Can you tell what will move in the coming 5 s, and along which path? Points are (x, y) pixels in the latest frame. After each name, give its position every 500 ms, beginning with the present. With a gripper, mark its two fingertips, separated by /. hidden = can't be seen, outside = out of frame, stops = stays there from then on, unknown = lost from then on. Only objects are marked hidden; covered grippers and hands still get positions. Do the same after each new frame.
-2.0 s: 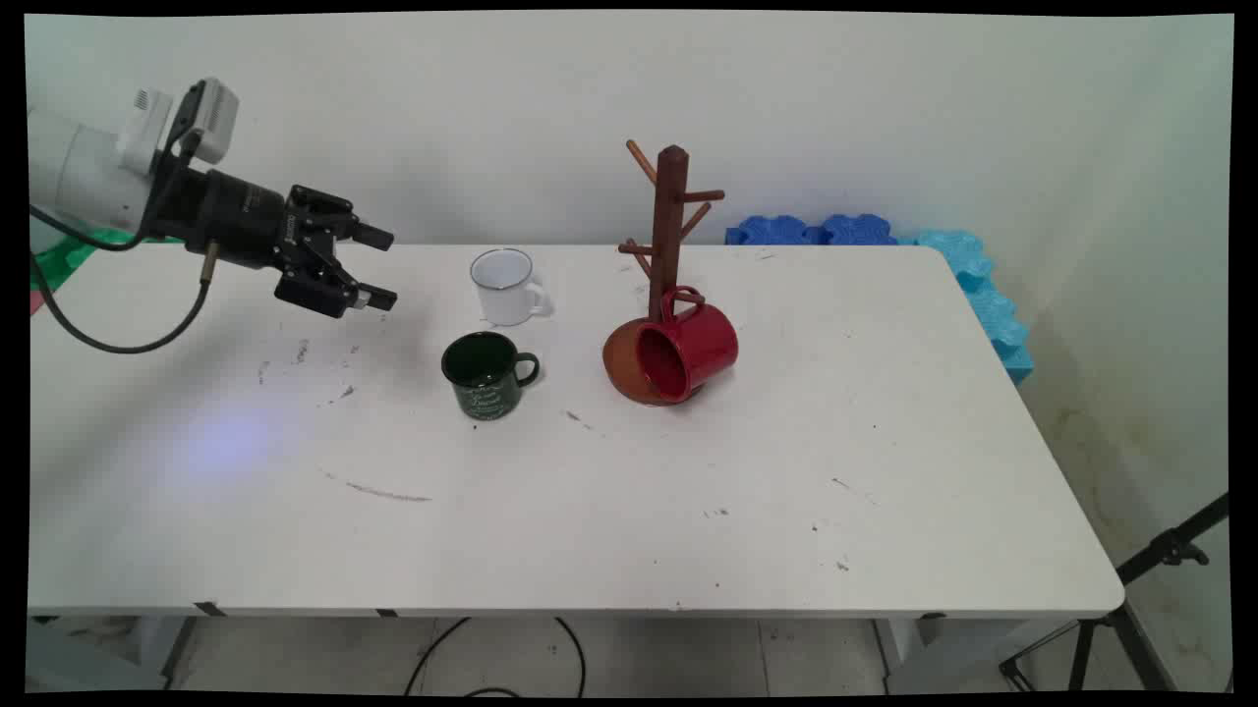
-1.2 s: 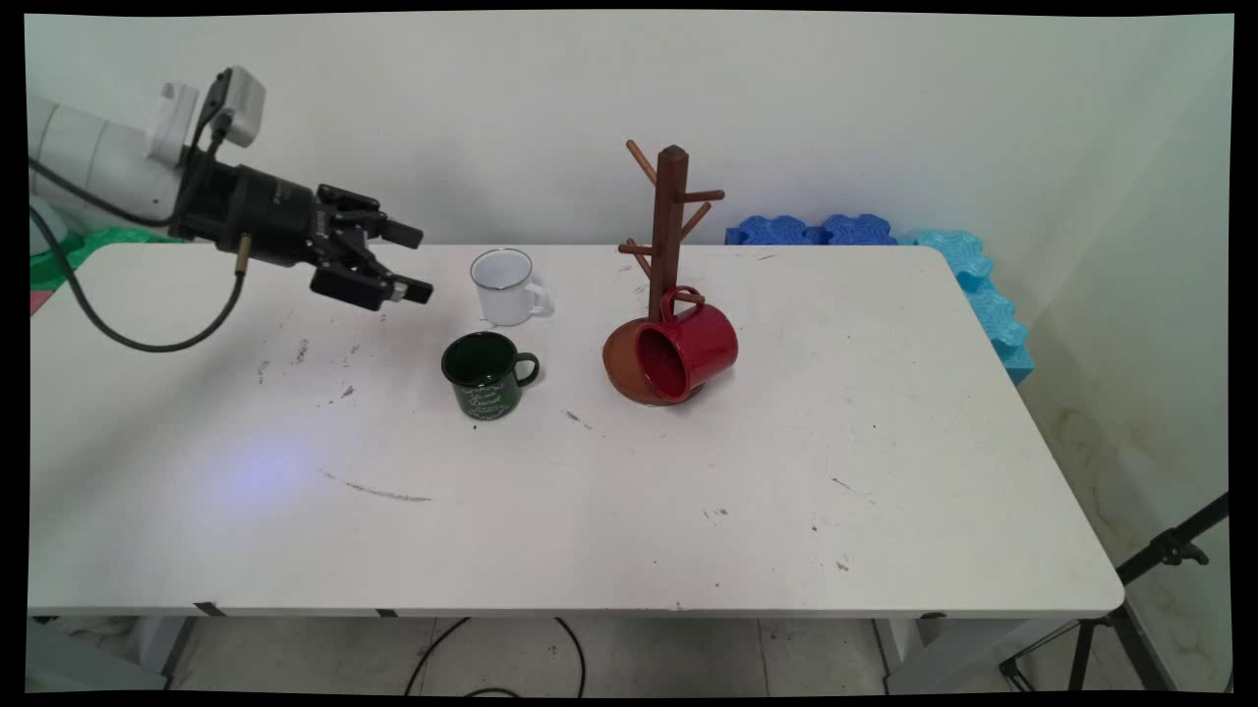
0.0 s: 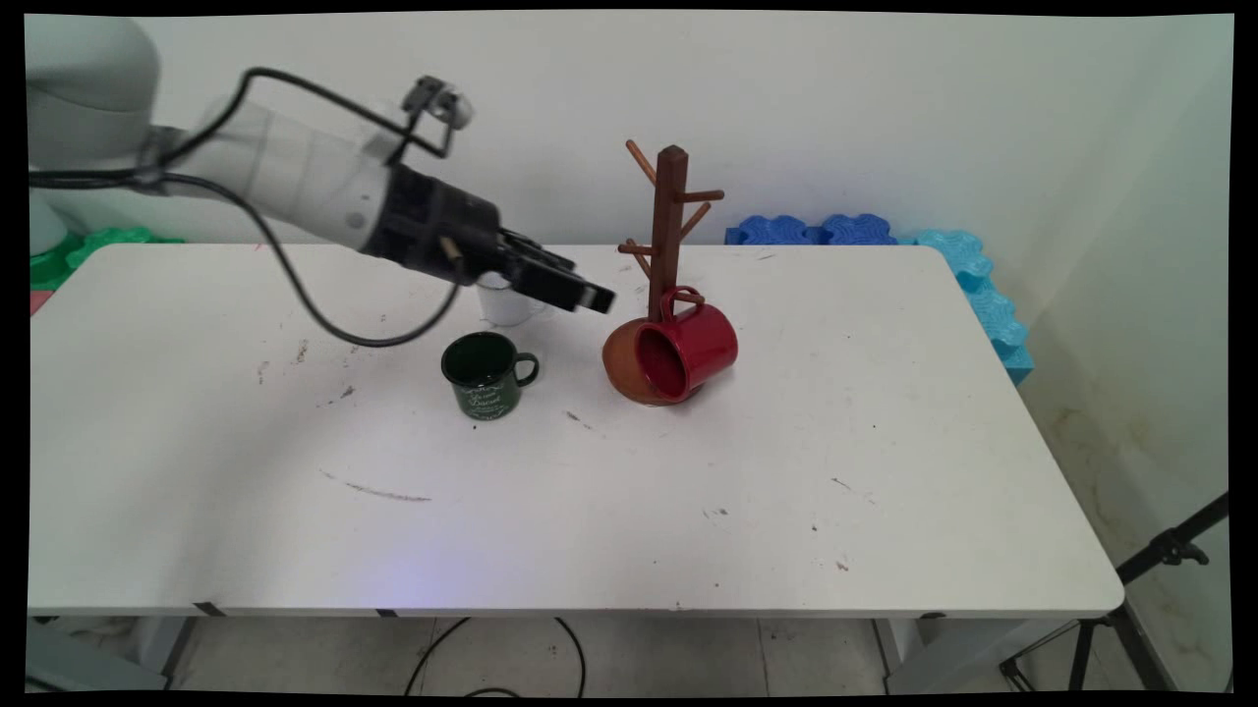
robot gripper: (611, 302)/(574, 269) (659, 331)/(618, 300) (682, 361)/(646, 331) (691, 381)/(660, 349) (699, 385)/(670, 353) (708, 380)/(678, 350) (714, 379)/(684, 350) (720, 379)/(689, 350) (725, 379)/(694, 350) (723, 377)/(696, 350) (721, 367)/(705, 354)

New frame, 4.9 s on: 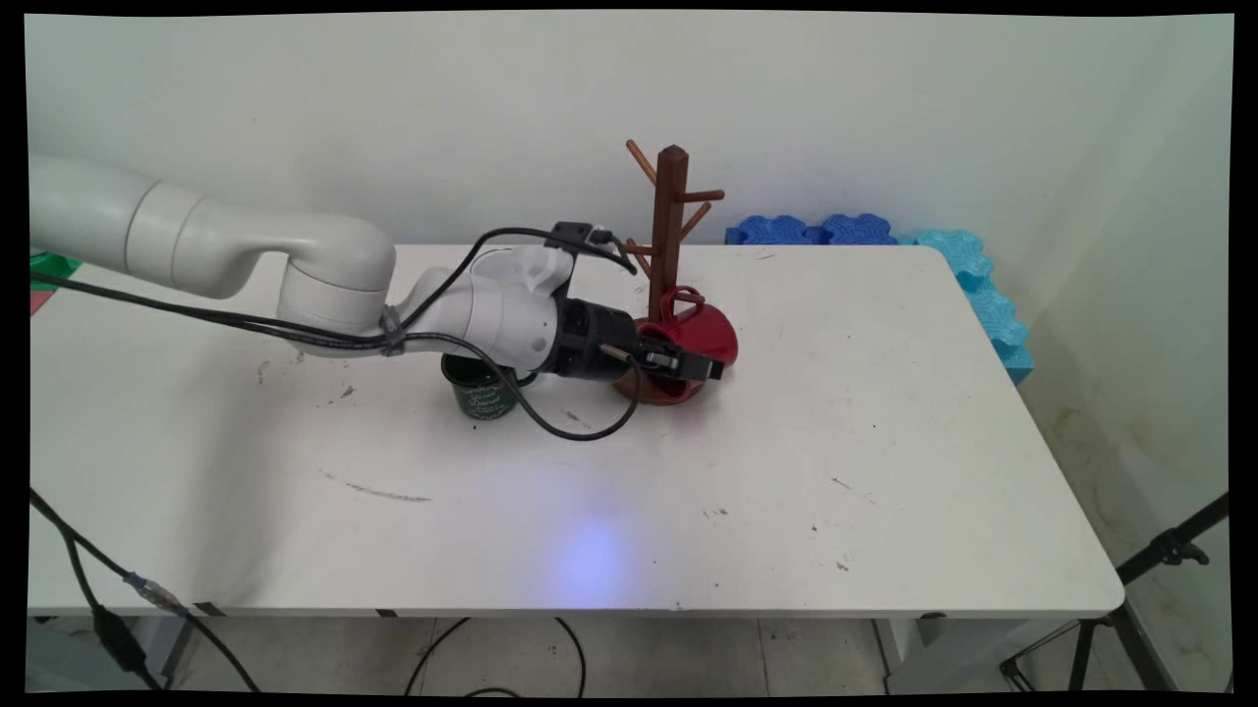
red mug: (688, 350) (703, 335) (713, 332) (722, 351) (724, 370) (717, 373) (685, 368) (645, 366) (613, 367) (565, 377) (522, 392)
robot gripper: (721, 369)/(702, 353) (720, 362)/(713, 355) (725, 363)/(719, 357) (730, 366)/(724, 360) (728, 369)/(722, 363) (716, 370)/(710, 365) (683, 368)/(678, 362) (642, 366)/(637, 360) (608, 370)/(604, 363) (556, 385)/(553, 377) (510, 403)/(508, 395)

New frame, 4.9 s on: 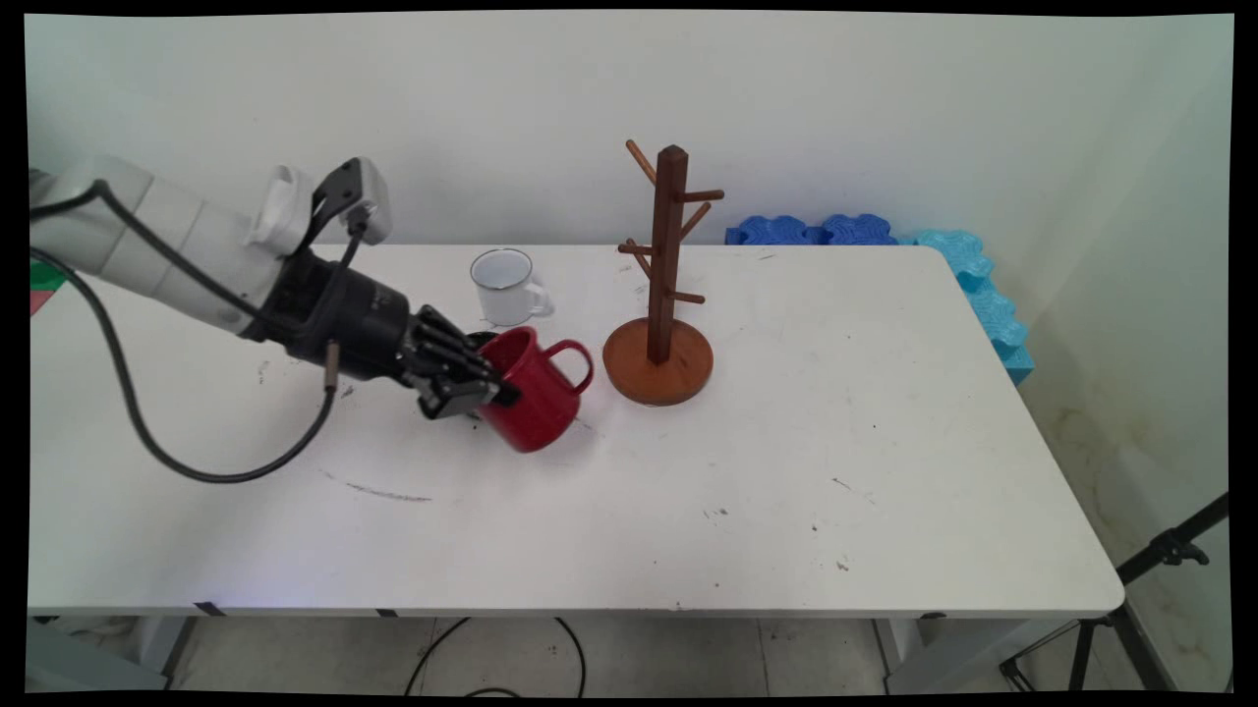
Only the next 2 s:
red mug: (529, 389) (502, 401) (479, 414) (475, 422) (472, 428)
robot gripper: (517, 399)/(515, 391) (491, 413)/(490, 406) (468, 428)/(468, 420) (465, 437)/(465, 430) (462, 444)/(462, 436)

